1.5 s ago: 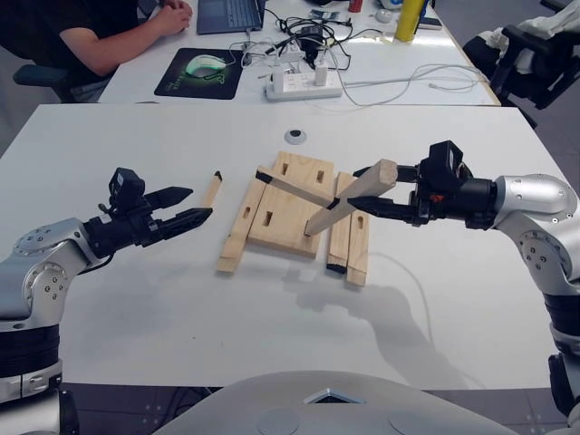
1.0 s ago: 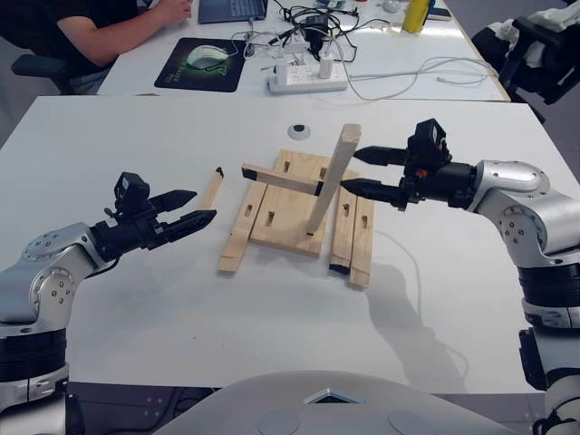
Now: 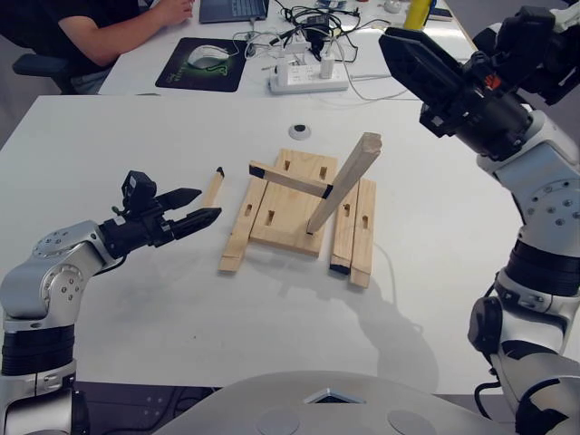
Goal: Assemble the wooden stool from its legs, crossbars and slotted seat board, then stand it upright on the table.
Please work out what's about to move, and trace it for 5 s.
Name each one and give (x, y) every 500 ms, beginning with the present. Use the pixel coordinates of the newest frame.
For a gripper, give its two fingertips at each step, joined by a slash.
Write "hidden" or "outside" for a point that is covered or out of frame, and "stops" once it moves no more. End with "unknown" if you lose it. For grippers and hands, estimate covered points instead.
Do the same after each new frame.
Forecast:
wooden stool leg: (344, 184) (344, 185) (344, 186) (343, 187) (343, 187) (336, 192) stops
wooden crossbar with black ends: (291, 179) (290, 180) (290, 181) (289, 182) (290, 184) (284, 190) stops
left gripper: (202, 191)/(222, 209) (208, 194)/(228, 212) (214, 197)/(234, 215) (220, 200)/(239, 218) (223, 202)/(241, 220) (226, 204)/(244, 222) (227, 205)/(245, 223) (227, 206)/(245, 224) (226, 206)/(245, 224) (224, 201)/(243, 219) (223, 195)/(241, 214)
right gripper: (388, 28)/(380, 38) outside outside outside outside (332, 84)/(325, 89) outside outside outside outside (301, 254)/(297, 257)

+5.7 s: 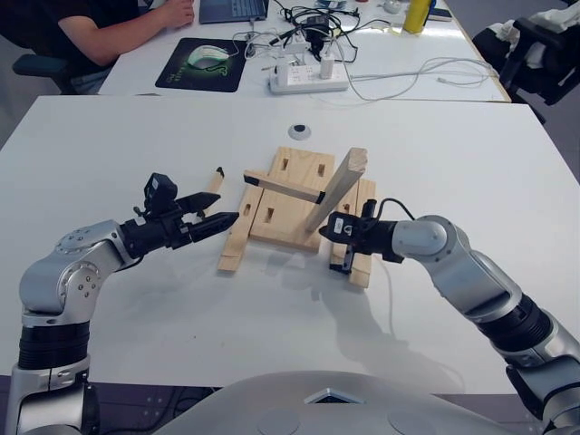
wooden stool leg: (363, 233) (363, 233) (363, 233) (363, 233) (363, 233) (371, 233) (381, 231) (389, 228) (387, 201) (384, 133) (381, 65)
left gripper: (221, 196)/(239, 214) (216, 197)/(237, 215) (183, 163)/(211, 174) (165, 140)/(197, 147) (168, 142)/(199, 149) (169, 143)/(201, 149) (171, 142)/(203, 149) (171, 139)/(204, 146) (168, 116)/(202, 123) (165, 68)/(200, 72) (162, 19)/(198, 20)
right gripper: (321, 228)/(318, 231) (361, 211)/(357, 218) (395, 219)/(378, 226) (395, 232)/(365, 241) (385, 236)/(349, 249) (390, 233)/(355, 244) (400, 230)/(367, 240) (407, 228)/(378, 237) (398, 196)/(371, 202) (388, 114)/(366, 118) (379, 33)/(361, 34)

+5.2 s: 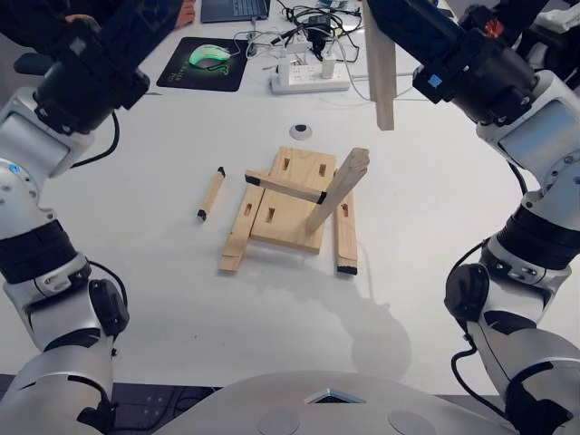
wooden stool leg: (337, 189) (337, 189) (337, 189) (337, 189) (337, 189) (337, 189) (337, 189) (337, 189) (337, 189) (337, 189) (348, 179)
wooden stool leg: (380, 38) (297, 75) (281, 90) (279, 97) (273, 94) (276, 94) (251, 98) (195, 99) (181, 116) (181, 127) (200, 165)
left gripper: (161, 0)/(198, 0) (197, 0)/(225, 0) (219, 0)/(239, 0) (229, 0)/(243, 3) (230, 0)/(245, 0) (231, 0)/(246, 0) (219, 2)/(220, 9) (188, 38)/(187, 50) (172, 69)/(181, 83) (169, 81)/(183, 95) (201, 135)/(210, 152)
right gripper: (375, 0)/(359, 0) (304, 58)/(284, 79) (293, 83)/(274, 109) (293, 94)/(276, 122) (288, 92)/(271, 126) (297, 89)/(283, 131) (360, 95)/(351, 139) (387, 203)/(374, 233) (344, 229)/(328, 258) (324, 226)/(308, 255) (339, 217)/(322, 244)

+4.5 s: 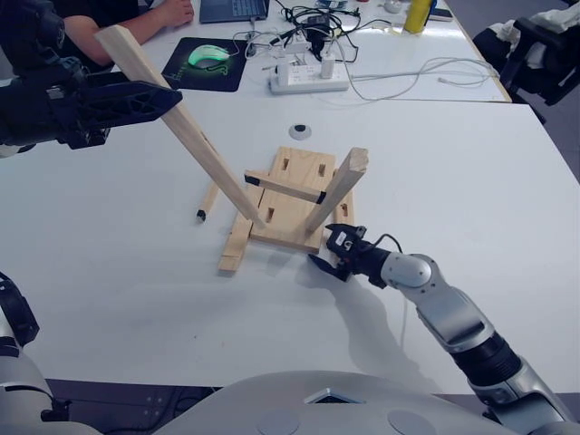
slotted wooden seat board: (294, 198) (297, 193) (301, 190) stops
wooden stool leg: (337, 189) (348, 179) (358, 170) (360, 169) stops
wooden crossbar with black ends: (285, 187) (295, 183) (304, 180) (306, 179) stops
wooden stool leg: (181, 127) (200, 165) (215, 160) (226, 175) (238, 169) (236, 177) (237, 173) (239, 170) (241, 168) (244, 170) (248, 172)
wooden leg with black tip: (344, 222) (347, 219) (352, 217) stops
left gripper: (169, 81)/(183, 95) (201, 135)/(210, 152) (213, 130)/(224, 150) (225, 148)/(237, 171) (239, 142)/(249, 166) (233, 150)/(243, 174) (235, 148)/(243, 172) (238, 146)/(244, 171) (241, 145)/(245, 170) (244, 148)/(248, 172) (248, 149)/(252, 173)
right gripper: (324, 226)/(308, 255) (339, 217)/(322, 244) (346, 205)/(330, 234) (347, 204)/(333, 234) (340, 210)/(328, 239) (337, 211)/(325, 240) stops

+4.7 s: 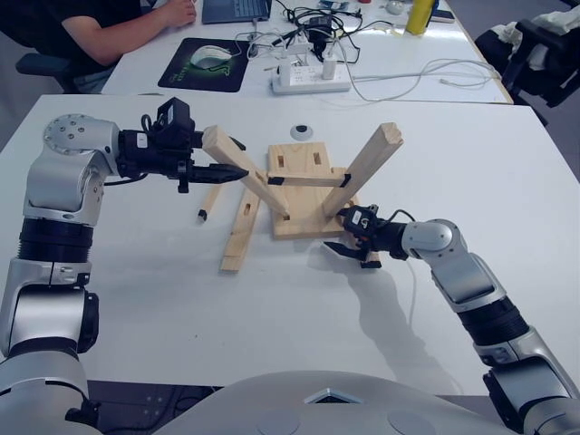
wooden stool leg: (363, 169) (364, 171) (364, 172) (363, 174) (355, 177) (354, 176) (362, 174) (373, 174) stops
wooden crossbar with black ends: (309, 179) (310, 180) (310, 180) (310, 180) (303, 179) (301, 179) (309, 177) (321, 176) stops
wooden stool leg: (246, 171) (249, 172) (253, 173) (256, 175) (256, 184) (254, 184) (262, 180) (272, 177) stops
left gripper: (246, 149)/(249, 173) (250, 149)/(254, 174) (255, 150)/(258, 174) (261, 154)/(264, 178) (263, 164)/(266, 188) (261, 164)/(264, 187) (270, 160)/(273, 183) (281, 157)/(283, 180) stops
right gripper: (337, 213)/(324, 242) (337, 214)/(323, 243) (337, 215)/(322, 243) (336, 217)/(321, 245) (330, 222)/(317, 248) (317, 230)/(309, 246) (301, 214)/(299, 223) (293, 156)/(295, 170) (299, 120)/(302, 137) (308, 89)/(311, 109) (309, 92)/(310, 114)

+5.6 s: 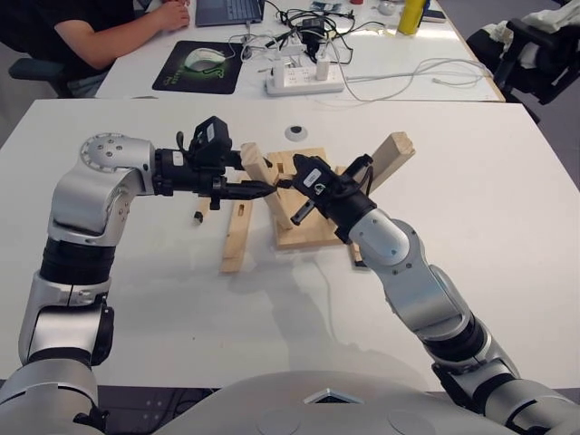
slotted wooden seat board: (305, 197) (307, 190) (310, 188) (312, 185) (314, 183) (314, 183) (314, 183) (308, 182) (304, 182) (306, 184) (308, 187)
wooden stool leg: (370, 178) (367, 161) (372, 158) (377, 155) (382, 151) (383, 150) (384, 151) (372, 150) (365, 150) (368, 153) (372, 158)
wooden crossbar with black ends: (317, 183) (314, 172) (324, 168) (333, 164) (342, 160) (342, 160) (342, 163) (329, 162) (320, 161) (321, 163) (325, 166)
wooden stool leg: (267, 186) (266, 181) (274, 177) (282, 173) (290, 169) (292, 168) (291, 170) (280, 170) (273, 168) (273, 164) (275, 160)
wooden leg with black tip: (355, 217) (358, 217) (362, 217) (366, 217) (371, 217) (371, 217) (371, 217) (366, 215) (367, 215) (370, 215) (372, 215)
left gripper: (273, 165)/(277, 188) (269, 160)/(275, 183) (277, 156)/(284, 179) (285, 153)/(293, 174) (294, 149)/(302, 169) (295, 145)/(306, 166) (295, 150)/(304, 170) (282, 149)/(292, 169) (276, 146)/(286, 167) (277, 141)/(287, 162) (279, 134)/(289, 157)
right gripper: (295, 155)/(292, 179) (290, 109)/(295, 129) (295, 119)/(298, 140) (301, 129)/(300, 150) (306, 139)/(303, 161) (328, 33)/(326, 53) (322, 149)/(314, 169) (313, 150)/(311, 169) (322, 191)/(325, 201) (320, 204)/(322, 213) (314, 208)/(313, 219)

